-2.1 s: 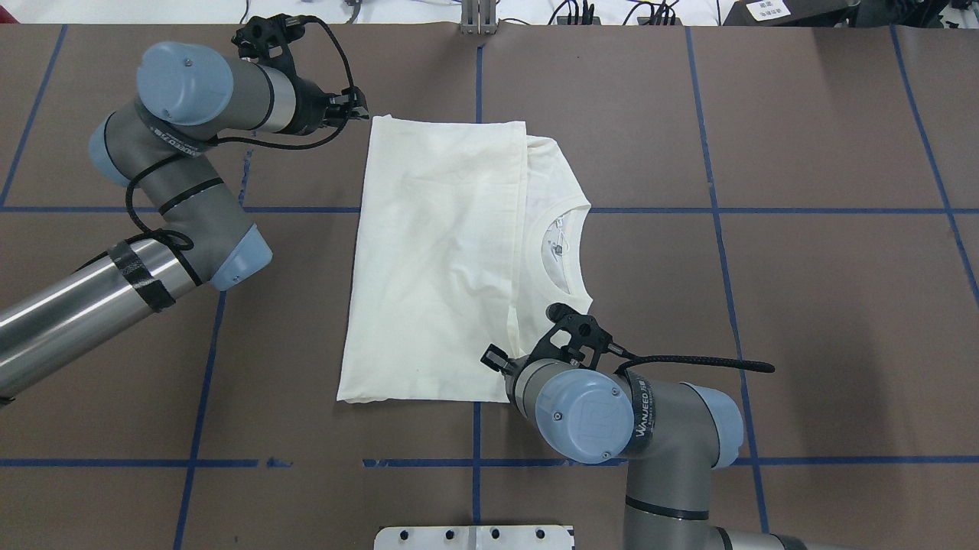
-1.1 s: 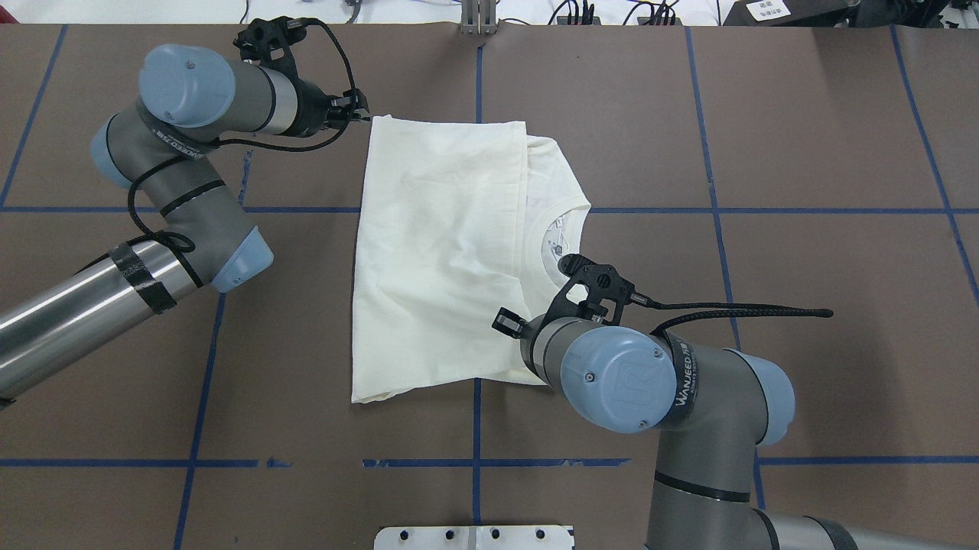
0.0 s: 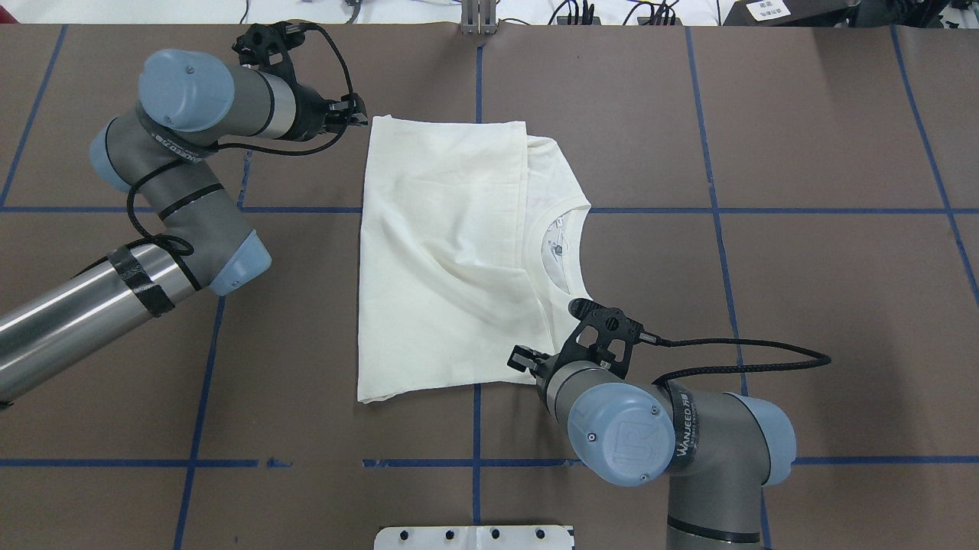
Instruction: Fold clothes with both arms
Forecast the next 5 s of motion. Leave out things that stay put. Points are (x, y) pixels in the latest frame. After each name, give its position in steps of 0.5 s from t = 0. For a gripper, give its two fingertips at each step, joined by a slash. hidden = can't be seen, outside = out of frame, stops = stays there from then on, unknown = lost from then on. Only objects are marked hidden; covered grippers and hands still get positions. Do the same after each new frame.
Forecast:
robot's left gripper: (342, 126)/(366, 119) (341, 126)/(365, 120) (339, 128)/(363, 121) (339, 127)/(364, 121) (340, 127)/(364, 121) (338, 128)/(362, 121) (323, 158)/(347, 148) (333, 294)/(360, 274) (359, 413)/(387, 392) (360, 422)/(387, 404) (358, 422)/(385, 404)
robot's right gripper: (535, 357)/(556, 366) (537, 354)/(565, 374) (537, 351)/(570, 380) (539, 352)/(569, 380) (546, 360)/(558, 371) (539, 359)/(540, 361) (545, 361)/(546, 363) (557, 371)/(559, 373) stops

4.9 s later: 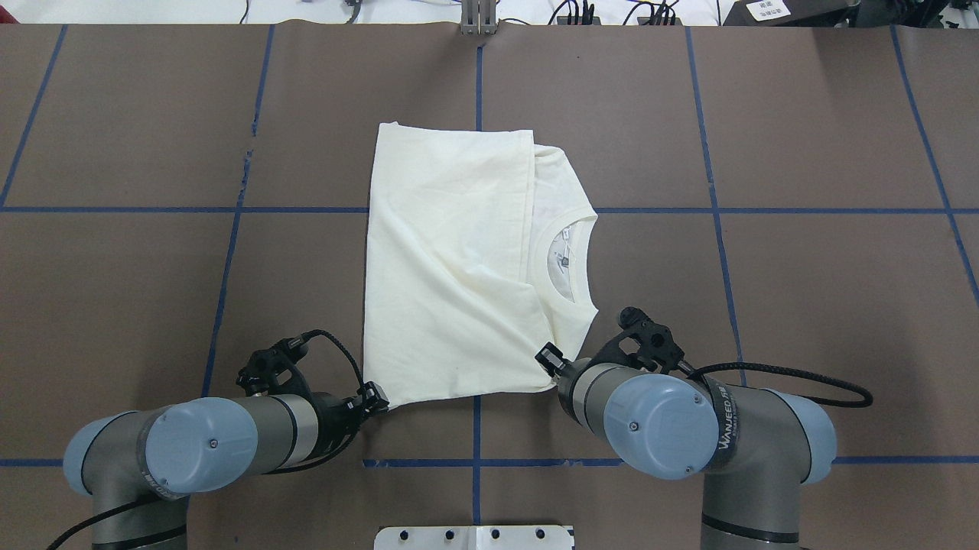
white T-shirt: (471, 263) (471, 263) (471, 263) (475, 267) (485, 292) (490, 278) (492, 262) (492, 245) (489, 228) stops
robot's left gripper: (359, 422)/(385, 404) (365, 420)/(387, 405) (376, 391)/(377, 391) (386, 404)/(386, 403) (401, 437)/(401, 437) (402, 373)/(402, 372) (395, 250)/(395, 250) (386, 190)/(386, 190) (386, 161)/(387, 160) (374, 143)/(393, 135) (358, 153)/(375, 146)
robot's right gripper: (559, 375)/(561, 376) (560, 375)/(562, 376) (561, 374)/(562, 375) (560, 372)/(562, 374) (585, 388)/(587, 390) (593, 345)/(595, 347) (577, 223)/(579, 224) (566, 178)/(568, 180) (563, 165)/(564, 166) (558, 160)/(561, 162) (551, 135)/(582, 161)

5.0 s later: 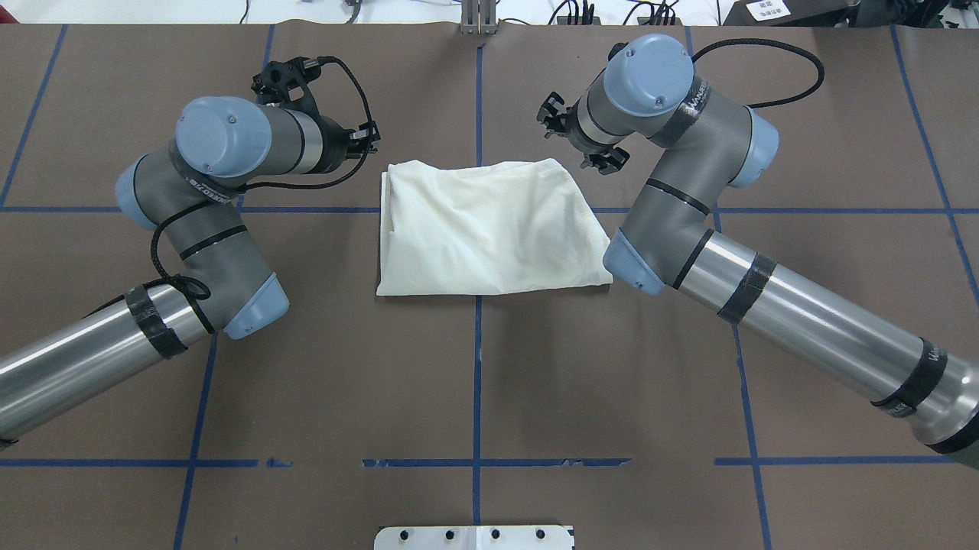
white T-shirt: (489, 229) (489, 230) (488, 232) (481, 240) (479, 244) (478, 245) (476, 249) (473, 254) (470, 258) (460, 266) (460, 266)
robot's left gripper: (358, 153)/(375, 146) (379, 211)/(379, 211) (401, 264)/(401, 264) (385, 294)/(385, 294) (397, 305)/(397, 305) (397, 332)/(397, 332) (402, 325)/(403, 325) (426, 297)/(427, 297) (397, 308)/(397, 308) (362, 317)/(363, 317) (296, 317)/(296, 317)
robot's right gripper: (551, 135)/(582, 161) (540, 127)/(582, 162) (535, 124)/(577, 160) (532, 122)/(574, 157) (530, 120)/(572, 156) (532, 121)/(574, 157) (534, 119)/(577, 155) (572, 110)/(616, 144) (580, 106)/(625, 140) stops

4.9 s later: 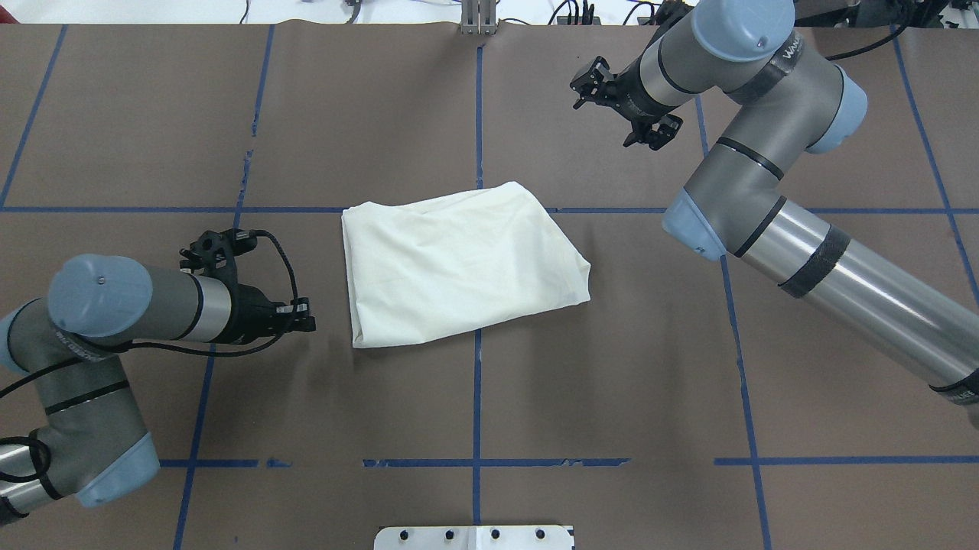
robot's left gripper: (316, 322)/(316, 322) (222, 275)/(222, 275) (61, 192)/(62, 192) outside outside outside outside outside outside outside outside
robot's right gripper: (579, 105)/(625, 140) (632, 92)/(679, 125) (784, 70)/(835, 95) (898, 77)/(961, 85) (973, 144)/outside (970, 161)/outside (970, 168)/outside outside outside outside outside

